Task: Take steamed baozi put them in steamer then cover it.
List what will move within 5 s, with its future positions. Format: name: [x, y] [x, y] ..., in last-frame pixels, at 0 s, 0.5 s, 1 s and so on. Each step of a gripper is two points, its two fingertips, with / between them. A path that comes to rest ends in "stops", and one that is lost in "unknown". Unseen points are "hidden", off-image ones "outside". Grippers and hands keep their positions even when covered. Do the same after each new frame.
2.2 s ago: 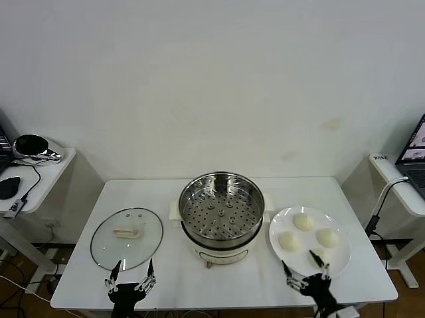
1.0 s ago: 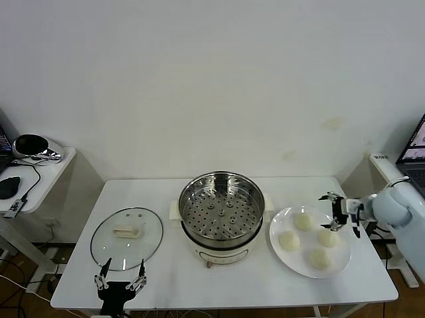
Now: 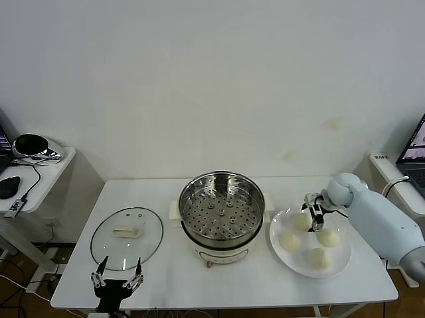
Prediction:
white baozi: [303, 221] [303, 221] [308, 204] [277, 173] [237, 175] [223, 187] [223, 190] [223, 194] stops
robot's left gripper: [106, 243]/[138, 245] [105, 243]/[138, 245] [106, 242]/[138, 244] [104, 238]/[136, 240] [99, 237]/[132, 238] [99, 236]/[131, 237] [100, 236]/[132, 237] [99, 235]/[132, 236] [101, 231]/[133, 233] [98, 229]/[131, 231] [94, 232]/[127, 234]
robot's right gripper: [301, 204]/[306, 223] [302, 205]/[306, 219] [301, 176]/[306, 191] [255, 150]/[263, 166] [216, 171]/[230, 184] [211, 182]/[227, 189] [211, 184]/[229, 190] [213, 177]/[235, 187] [256, 165]/[274, 187] [300, 191]/[311, 217] [306, 212]/[315, 237]

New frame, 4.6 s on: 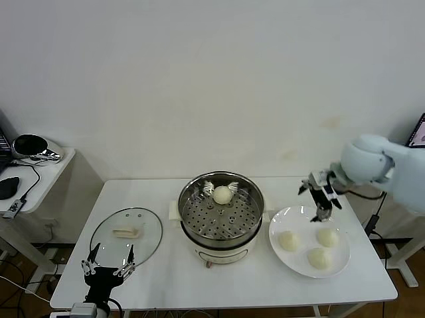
white baozi: [289, 241] [289, 241] [289, 241] [289, 241] [292, 237] [285, 229] [255, 219] [225, 210] [204, 206] [197, 209] [201, 209]
robot's left gripper: [98, 230]/[131, 232] [93, 232]/[127, 234] [92, 232]/[125, 234] [91, 232]/[125, 234] [90, 233]/[124, 234] [94, 229]/[127, 231] [93, 228]/[126, 229] [89, 227]/[123, 228] stops
robot's right gripper: [303, 197]/[314, 224] [305, 215]/[314, 240] [293, 222]/[301, 246] [286, 225]/[292, 245] [290, 225]/[294, 240] [300, 199]/[304, 215] [258, 174]/[262, 191] [216, 185]/[219, 202] [197, 195]/[199, 211] [196, 195]/[197, 212] [201, 186]/[204, 210]

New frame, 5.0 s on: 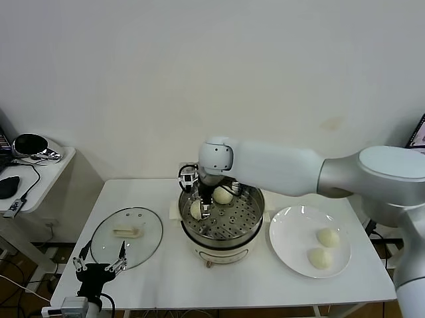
white baozi: [320, 258] [320, 258] [320, 258] [320, 258] [320, 257] [320, 253] [321, 249] [293, 225] [258, 195] [228, 200] [221, 219]
robot's left gripper: [89, 227]/[122, 227] [91, 225]/[124, 226] [92, 228]/[125, 230] [89, 231]/[122, 233] [85, 234]/[119, 235] [85, 234]/[119, 235] [85, 234]/[119, 235] [87, 232]/[121, 234] [85, 231]/[119, 232] stops
robot's right gripper: [201, 186]/[204, 210] [250, 176]/[258, 201] [309, 201]/[321, 228] [325, 229]/[338, 256] [320, 237]/[331, 263] [316, 240]/[325, 263] [317, 238]/[323, 255] [306, 192]/[311, 209] [255, 162]/[264, 179] [216, 192]/[231, 205] [210, 212]/[228, 219]

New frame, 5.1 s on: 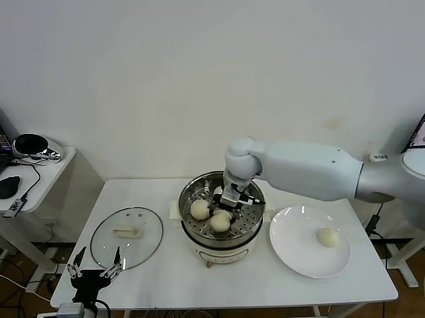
white baozi: [328, 238] [328, 238] [328, 238] [328, 238] [328, 238] [328, 238] [328, 237] [330, 233] [314, 202] [266, 185] [251, 191]
robot's left gripper: [83, 233]/[117, 233] [82, 232]/[116, 232] [86, 228]/[120, 229] [92, 228]/[125, 231] [90, 230]/[124, 233] [87, 232]/[121, 234] [87, 233]/[121, 235] [85, 234]/[119, 236] [88, 231]/[122, 233] stops
robot's right gripper: [211, 214]/[230, 221] [210, 212]/[236, 220] [245, 179]/[264, 201] [307, 186]/[318, 211] [334, 208]/[342, 233] [333, 216]/[340, 240] [326, 219]/[332, 240] [328, 220]/[332, 236] [316, 189]/[320, 207] [264, 167]/[266, 185] [241, 179]/[242, 197]

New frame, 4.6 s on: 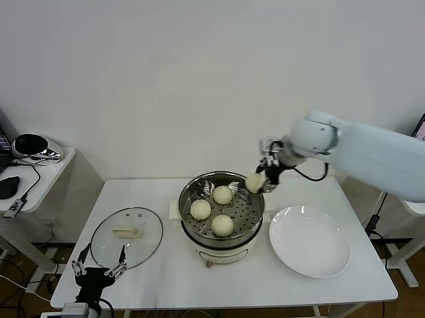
white baozi: [256, 183] [249, 193] [243, 202] [241, 206] stops
robot's left gripper: [88, 229]/[122, 231] [87, 228]/[121, 230] [86, 229]/[120, 231] [87, 228]/[121, 230] [90, 227]/[124, 228] [85, 225]/[119, 227] [91, 219]/[115, 232] [111, 211]/[119, 227] [117, 202]/[121, 218] [119, 194]/[122, 210] [121, 198]/[122, 205]
robot's right gripper: [255, 168]/[257, 187] [240, 182]/[241, 199] [240, 190]/[241, 208] [242, 178]/[243, 203] [241, 156]/[232, 181] [277, 149]/[254, 167] [358, 194]/[326, 200] [386, 216]/[351, 216] [396, 224]/[359, 223] [394, 228]/[358, 226] [390, 229]/[354, 228]

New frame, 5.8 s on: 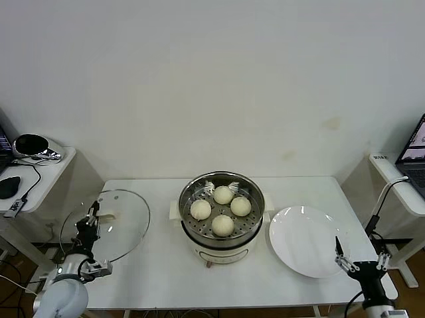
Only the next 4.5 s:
glass lid with cream handle: [105, 227] [140, 216] [176, 208] [209, 205] [221, 205] stops
robot's left gripper: [98, 189]/[99, 191] [121, 171]/[122, 173] [165, 165]/[166, 167] [204, 161]/[205, 163] [217, 163]/[217, 165] [217, 164]/[217, 166] [219, 164]/[219, 168] [214, 163]/[219, 179] [184, 177]/[205, 196] [128, 219]/[160, 225]
robot's right gripper: [376, 225]/[341, 227] [363, 226]/[330, 228] [351, 227]/[320, 229] [350, 229]/[319, 232] [349, 230]/[318, 233] [349, 231]/[318, 234] [347, 231]/[316, 234] [345, 232]/[314, 236] [340, 233]/[310, 238] [329, 242]/[300, 249]

